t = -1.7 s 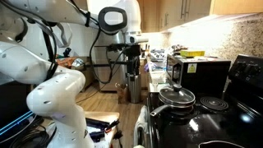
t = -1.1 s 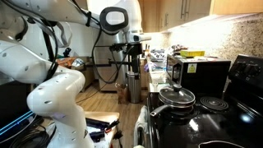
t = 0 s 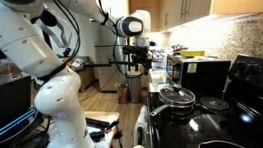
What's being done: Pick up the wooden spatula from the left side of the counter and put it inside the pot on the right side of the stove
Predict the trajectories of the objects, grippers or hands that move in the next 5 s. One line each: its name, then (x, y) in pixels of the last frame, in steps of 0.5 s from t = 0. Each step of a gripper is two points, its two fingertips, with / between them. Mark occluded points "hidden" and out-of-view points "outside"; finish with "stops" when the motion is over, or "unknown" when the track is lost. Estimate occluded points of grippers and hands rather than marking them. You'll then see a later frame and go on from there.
gripper: (146, 75)/(137, 71) (146, 75)/(136, 72) (151, 76)/(140, 74) (153, 78)/(142, 77) (153, 79)/(143, 78) (157, 84)/(147, 83) (159, 86)/(149, 85) (157, 88)/(148, 88) (157, 90)/(148, 89) (159, 91)/(149, 90) (159, 92)/(151, 92)

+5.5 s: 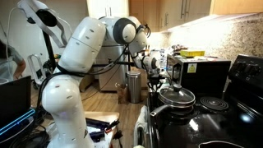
wooden spatula: (162, 84) (164, 83) (166, 82) (166, 81) (167, 80) (166, 80) (163, 79) (159, 78) (157, 77) stops
gripper: (156, 92)/(153, 92) (157, 92)/(154, 92) (160, 88)/(157, 88) (161, 89)/(158, 89) (165, 89)/(161, 89) (160, 88)/(157, 88) (155, 87)/(152, 87) (150, 84)/(147, 83) (153, 78)/(150, 78) (150, 79)/(146, 78) (145, 79)/(142, 78)

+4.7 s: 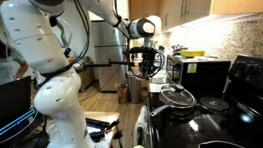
wooden spatula: (155, 76) (158, 77) (166, 81) (177, 82) (188, 82) (201, 85) (215, 99) (221, 109) (218, 115) (210, 124) (206, 131)
gripper: (147, 80)/(144, 79) (145, 79)/(142, 78) (151, 82)/(149, 81) (163, 83)/(161, 82) (172, 80)/(169, 78) (178, 82)/(177, 81) (182, 92)/(184, 91) (181, 93)/(183, 92) (184, 95)/(188, 94) (185, 98)/(191, 97) (190, 109)/(197, 108)

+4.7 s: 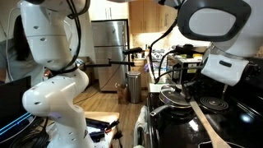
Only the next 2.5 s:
wooden spatula: (208, 127) (205, 133) (204, 139) (204, 143) (204, 145) (202, 142)
gripper: (187, 101)/(193, 100) (190, 112)/(197, 112) (190, 122)/(197, 121) (190, 127)/(198, 126) (184, 136)/(204, 132) (192, 120)/(208, 112)

